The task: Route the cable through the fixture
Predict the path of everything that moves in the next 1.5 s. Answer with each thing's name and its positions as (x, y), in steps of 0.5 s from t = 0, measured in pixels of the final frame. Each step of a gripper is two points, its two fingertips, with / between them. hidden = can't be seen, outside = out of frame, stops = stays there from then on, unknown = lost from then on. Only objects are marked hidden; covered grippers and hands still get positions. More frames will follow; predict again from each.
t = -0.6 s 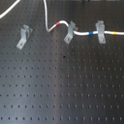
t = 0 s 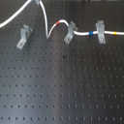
white cable with colored bands: (53, 27) (54, 27) (53, 28) (56, 25)
robot gripper: (38, 5)/(36, 2) (36, 11)/(35, 7) (31, 10)/(30, 7) (23, 14)/(22, 11)

